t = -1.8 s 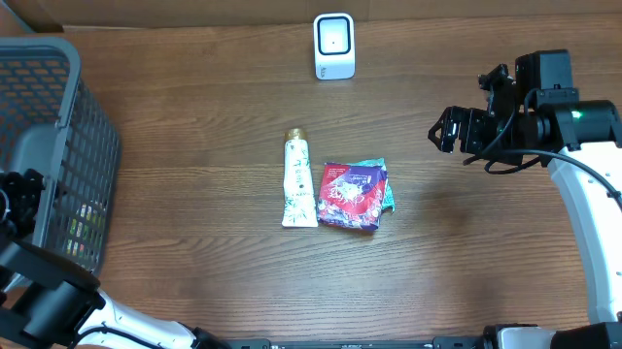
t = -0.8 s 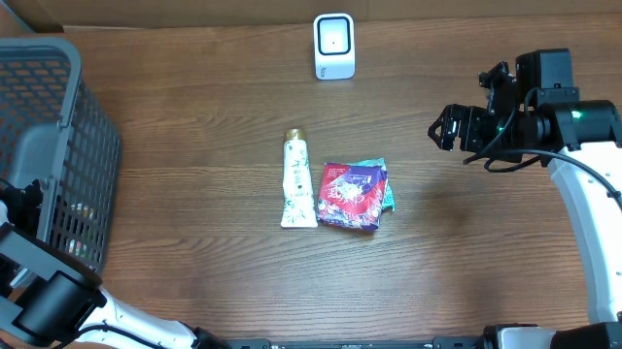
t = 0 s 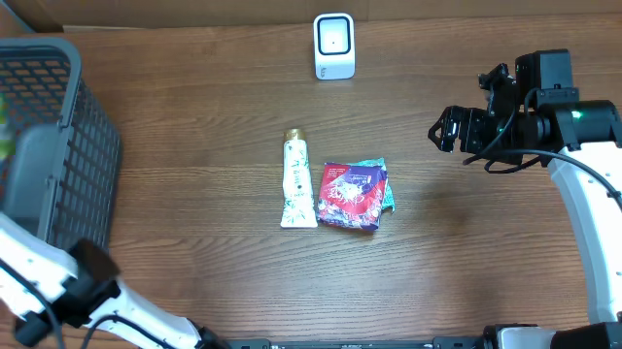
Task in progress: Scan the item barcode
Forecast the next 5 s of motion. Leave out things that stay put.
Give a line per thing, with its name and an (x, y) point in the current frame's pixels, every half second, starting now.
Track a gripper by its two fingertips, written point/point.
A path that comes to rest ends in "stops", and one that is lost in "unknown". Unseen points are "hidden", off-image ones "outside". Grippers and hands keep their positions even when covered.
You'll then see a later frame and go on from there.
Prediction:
green snack pouch: (2, 128) (199, 103) (248, 180) (263, 192) stops
purple and red packet: (351, 196) (351, 196) (351, 196) (351, 196) (351, 196) (351, 196) (351, 196) (351, 196) (357, 194) (416, 171) (448, 186)
left gripper: outside (224, 76)/(216, 93) (261, 163)/(242, 167) (275, 163)/(248, 182) (243, 109)/(223, 135) (209, 34)/(228, 75) stops
right gripper: (430, 134)/(440, 147) (429, 135)/(440, 148) (429, 134)/(440, 147) (428, 130)/(439, 145) (406, 135)/(420, 149) (366, 173)/(378, 181) (362, 183)/(374, 190) (361, 190)/(373, 196) (372, 194)/(379, 197) (409, 174)/(418, 177) (430, 181)/(438, 184)

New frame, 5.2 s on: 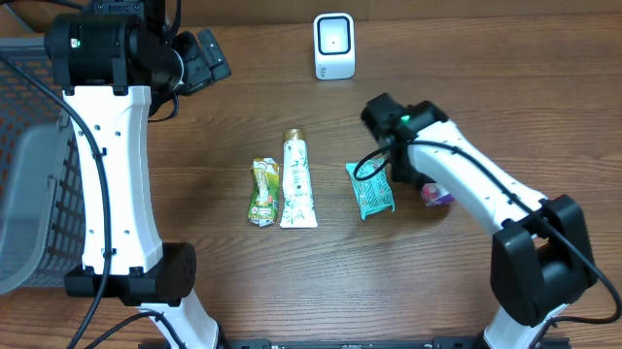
purple and red packet: (434, 186) (415, 187) (407, 187) (407, 187) (407, 187) (405, 188) (397, 190) (392, 122) (402, 92) (419, 19) (388, 3)
right gripper: (416, 182)/(425, 186) (353, 177)/(359, 168) (395, 130)/(403, 130) (442, 127)/(457, 137) (436, 156)/(452, 167) (422, 183)/(437, 193) (416, 190)/(426, 195) (416, 127)/(426, 134) (428, 101)/(436, 109) (434, 34)/(440, 43) (379, 10)/(387, 15)

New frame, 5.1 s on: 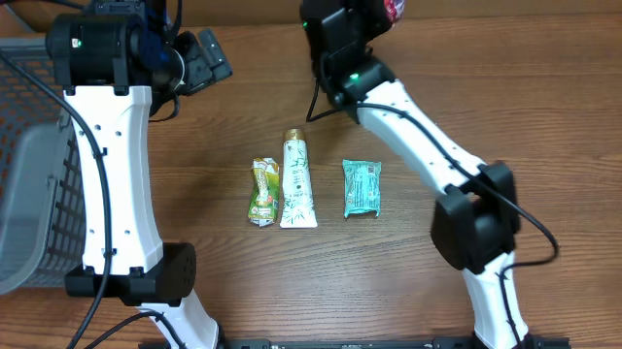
purple and red packet: (379, 3) (389, 8) (369, 5) (351, 4) (358, 3) (390, 11) (422, 20) (530, 90) (539, 126) (548, 163) (548, 163)
right gripper: (365, 8)/(373, 12) (367, 5)/(374, 10) (348, 4)/(356, 8) (334, 3)/(341, 6) (342, 1)/(349, 4) (395, 20)/(401, 27) (447, 39)/(453, 49) (529, 80)/(537, 93) (524, 92)/(545, 118) (520, 105)/(552, 143) (363, 146)/(375, 155)

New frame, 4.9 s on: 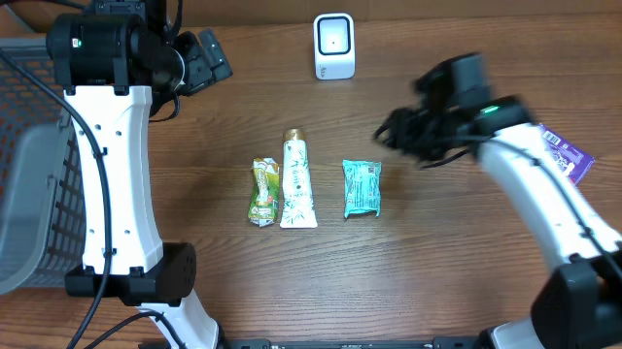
teal packet: (362, 188) (362, 188) (369, 194) (399, 198) (417, 200) (417, 200) (409, 199) (392, 195) (378, 175) (385, 122) (386, 84)
right gripper: (375, 136)/(387, 145) (314, 187)/(328, 194) (364, 177)/(375, 182) (395, 159)/(406, 165) (415, 158)/(428, 164) (414, 179)/(432, 180) (406, 187)/(427, 186) (398, 185)/(415, 186) (392, 168)/(404, 171) (402, 120)/(413, 126) (405, 87)/(413, 96)

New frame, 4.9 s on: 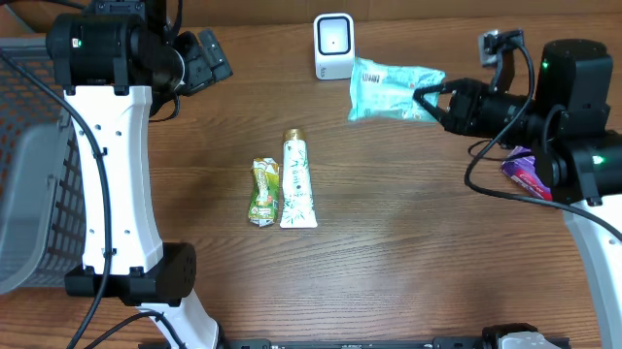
teal packet: (395, 91) (357, 53) (344, 19) (339, 34) (336, 31) (333, 29) (339, 34) (353, 75) (438, 123) (521, 153) (551, 165)
right gripper: (415, 94)/(424, 103) (369, 57)/(376, 65) (344, 22)/(351, 25) (340, 29)/(346, 32) (337, 21)/(342, 24) (334, 15)/(338, 17) (340, 23)/(345, 26) (356, 68)/(361, 75) (443, 114)/(449, 123) (524, 124)/(536, 151) (491, 107)/(507, 125)

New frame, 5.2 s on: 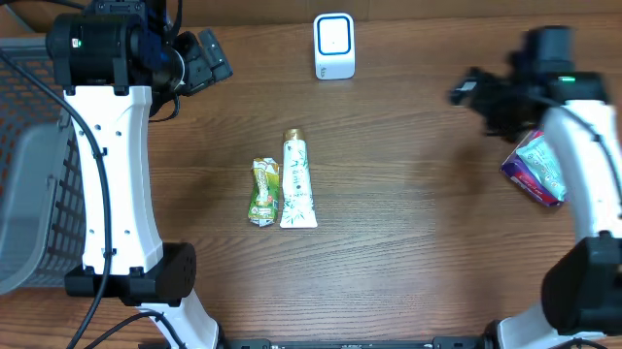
white tube with gold cap: (297, 180) (297, 180) (297, 180) (300, 179) (324, 172) (318, 173) (322, 176) (340, 181) stops
right gripper: (451, 95)/(468, 101) (318, 148)/(327, 160) (291, 178)/(307, 181) (295, 178)/(310, 180) (308, 176)/(326, 178) (311, 180)/(323, 175) (319, 182)/(328, 172) (335, 181)/(347, 172) (330, 139)/(339, 157) (324, 162)/(338, 163) (319, 184)/(339, 169)

